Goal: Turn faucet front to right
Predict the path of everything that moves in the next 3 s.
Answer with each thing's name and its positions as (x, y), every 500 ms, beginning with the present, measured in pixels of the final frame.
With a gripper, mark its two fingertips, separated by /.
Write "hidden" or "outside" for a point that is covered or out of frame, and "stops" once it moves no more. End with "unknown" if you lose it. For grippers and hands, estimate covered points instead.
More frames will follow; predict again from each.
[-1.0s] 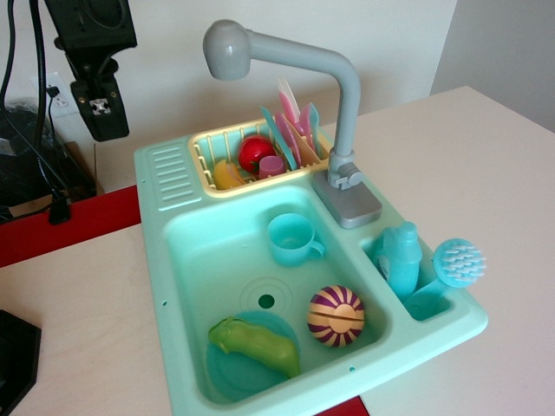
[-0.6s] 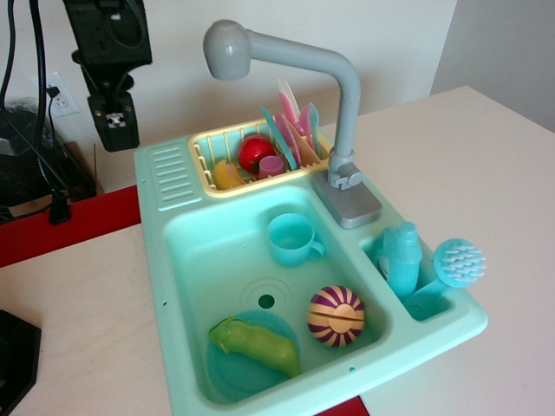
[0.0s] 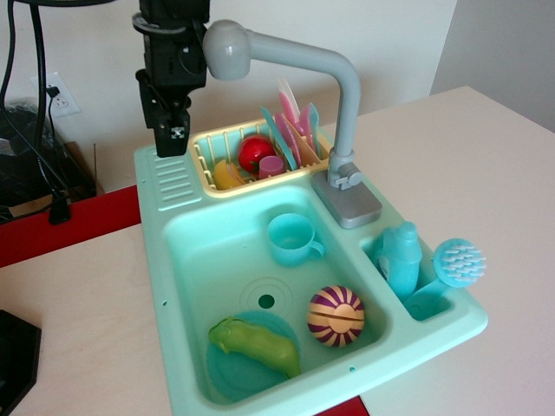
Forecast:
gray toy faucet: (305, 74) (307, 78) (317, 99) (320, 104) (317, 92) stops
black robot gripper: (172, 156)/(167, 148) (199, 162)/(194, 154) (215, 199)/(211, 190) (217, 207)/(213, 198) (178, 159)/(173, 152) (155, 150)/(151, 143) (134, 168)/(130, 160)

